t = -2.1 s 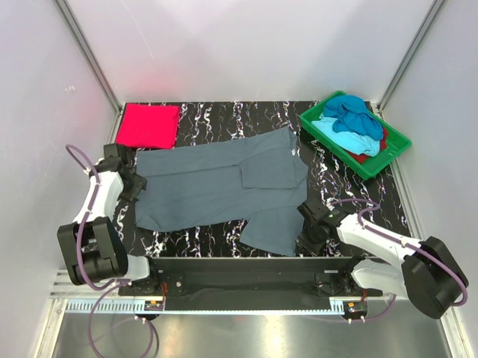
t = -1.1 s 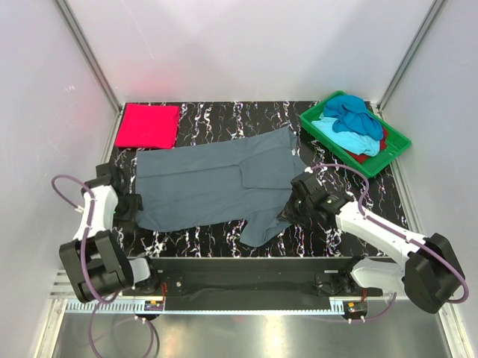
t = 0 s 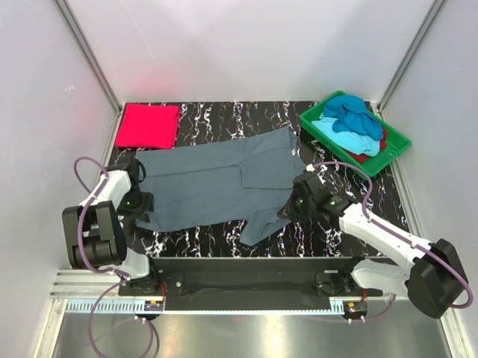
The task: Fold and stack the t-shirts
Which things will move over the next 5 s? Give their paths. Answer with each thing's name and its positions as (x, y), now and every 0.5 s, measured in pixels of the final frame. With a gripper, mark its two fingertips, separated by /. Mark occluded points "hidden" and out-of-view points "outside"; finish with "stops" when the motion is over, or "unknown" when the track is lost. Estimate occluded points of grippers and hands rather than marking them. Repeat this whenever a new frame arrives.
grey-blue t-shirt: (225, 186) (223, 183) (222, 176) (222, 169) stops
robot's left gripper: (148, 221)/(151, 212) (145, 217)/(145, 217) (136, 199)/(136, 199) (139, 188)/(139, 188) (139, 183)/(139, 183) (140, 182)/(140, 182) (141, 182)/(141, 182) (140, 182)/(140, 182) (138, 181)/(141, 172) (139, 170)/(145, 157) (144, 183)/(152, 171)
robot's right gripper: (279, 214)/(279, 214) (287, 203)/(287, 203) (283, 168)/(283, 168) (286, 131)/(286, 131) (294, 132)/(294, 132) (292, 132)/(292, 132) (291, 133)/(291, 133) (290, 132)/(290, 132) (282, 128)/(291, 129) (258, 156)/(268, 160) (255, 159)/(265, 165)

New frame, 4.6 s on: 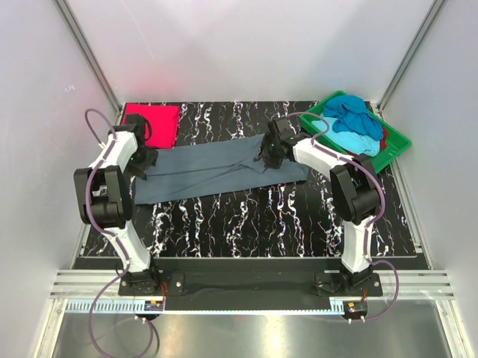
grey-blue t-shirt: (222, 168) (222, 168) (222, 168) (222, 168) (222, 168) (221, 169) (217, 173) (213, 176) (211, 177) (208, 174) (210, 169)
robot's left gripper: (145, 179)/(152, 166) (145, 183)/(153, 171) (146, 182)/(154, 170) (147, 182)/(154, 170) (148, 180)/(156, 169) (164, 178)/(173, 167) (155, 191)/(164, 180) (151, 199)/(160, 187) (148, 203)/(157, 190) (136, 185)/(148, 167) (161, 188)/(175, 174)
robot's right gripper: (255, 160)/(265, 165) (256, 159)/(266, 165) (255, 161)/(265, 167) (251, 153)/(260, 159) (257, 163)/(266, 168) (255, 154)/(255, 154) (261, 166)/(261, 166) (273, 168)/(273, 168) (287, 173)/(287, 173) (284, 152)/(284, 152) (280, 130)/(281, 130)

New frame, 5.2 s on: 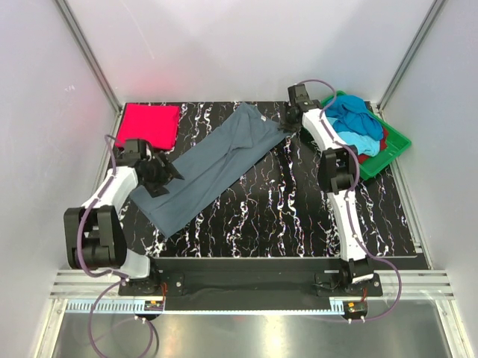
grey-blue t-shirt: (211, 168) (211, 168) (211, 168) (212, 167) (214, 164) (217, 163) (217, 163) (217, 163) (220, 166) (240, 189) (246, 193)
robot's left gripper: (169, 191)/(183, 178) (166, 210)/(178, 198) (157, 219)/(168, 207) (151, 205)/(164, 193) (160, 187)/(173, 176) (153, 178)/(166, 168) (142, 170)/(153, 158) (149, 181)/(158, 168) (151, 179)/(160, 166) (190, 195)/(202, 187) (204, 217)/(217, 214)
robot's right gripper: (278, 128)/(284, 130) (280, 120)/(293, 128) (275, 132)/(284, 141) (274, 134)/(279, 140) (277, 113)/(284, 117) (243, 152)/(254, 158) (208, 214)/(220, 219) (187, 227)/(199, 232) (203, 237)/(203, 237) (269, 266)/(269, 266) (279, 264)/(289, 266)

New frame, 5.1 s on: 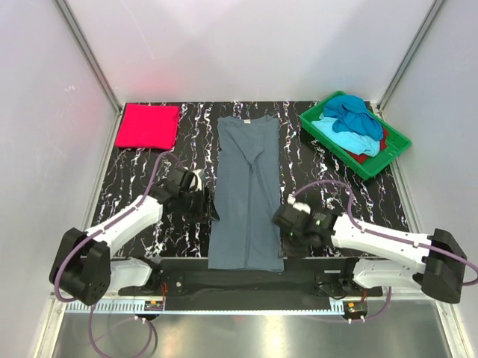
robot's left gripper: (207, 220)/(219, 218) (236, 225)/(240, 224) (247, 249)/(255, 250) (251, 248)/(254, 249) (251, 249)/(251, 249) (247, 249)/(247, 249) (246, 251)/(247, 251) (234, 232)/(245, 232) (203, 255)/(214, 254) (203, 261)/(212, 259) (205, 261)/(210, 260)
robot's right gripper: (279, 256)/(288, 258) (273, 189)/(279, 191) (284, 196)/(289, 197) (285, 197)/(290, 199) (285, 196)/(290, 197) (284, 195)/(289, 197) (284, 195)/(289, 196) (277, 236)/(286, 239) (280, 259)/(288, 262) (278, 259)/(286, 263) (276, 262)/(283, 264)

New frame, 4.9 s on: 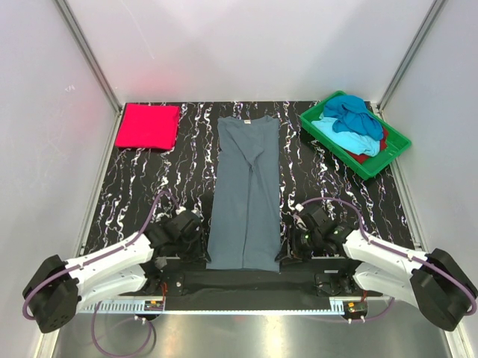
grey-blue t-shirt: (245, 193) (245, 193) (245, 193) (246, 192) (246, 178) (245, 164) (246, 160) stops
robot's left gripper: (205, 261)/(210, 260) (207, 260)/(210, 259) (210, 260)/(210, 260) (218, 247)/(218, 247) (217, 210)/(217, 210) (220, 166)/(220, 166) (218, 153)/(218, 153) (210, 148)/(217, 144) (215, 157)/(217, 156) (220, 166)/(221, 166) (219, 152)/(221, 151)
robot's right gripper: (276, 260)/(283, 263) (275, 266)/(283, 268) (277, 267)/(277, 267) (271, 255)/(271, 255) (269, 217)/(269, 217) (269, 178)/(269, 178) (273, 163)/(273, 163) (271, 157)/(278, 158) (272, 156)/(276, 157) (268, 159)/(275, 160) (272, 154)/(281, 154)

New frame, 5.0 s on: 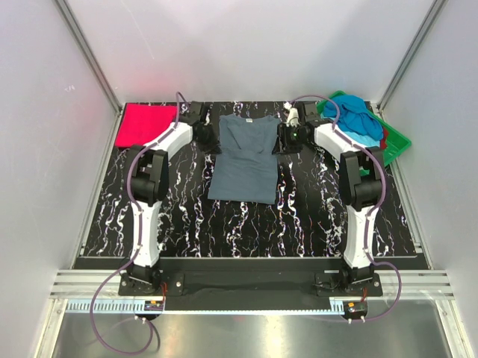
robot's left gripper: (219, 152)/(220, 151) (213, 155)/(220, 153) (218, 153)/(219, 153) (218, 153)/(218, 153) (217, 155)/(217, 155) (216, 155)/(216, 155) (205, 153)/(214, 148) (207, 187)/(218, 183) (219, 192)/(225, 190) (218, 193)/(227, 189) (221, 192)/(222, 192)
robot's right gripper: (272, 154)/(280, 154) (270, 154)/(277, 154) (270, 154)/(277, 154) (274, 157)/(274, 157) (277, 156)/(277, 156) (277, 149)/(277, 149) (275, 140)/(285, 141) (276, 172)/(287, 176) (275, 186)/(283, 189) stops

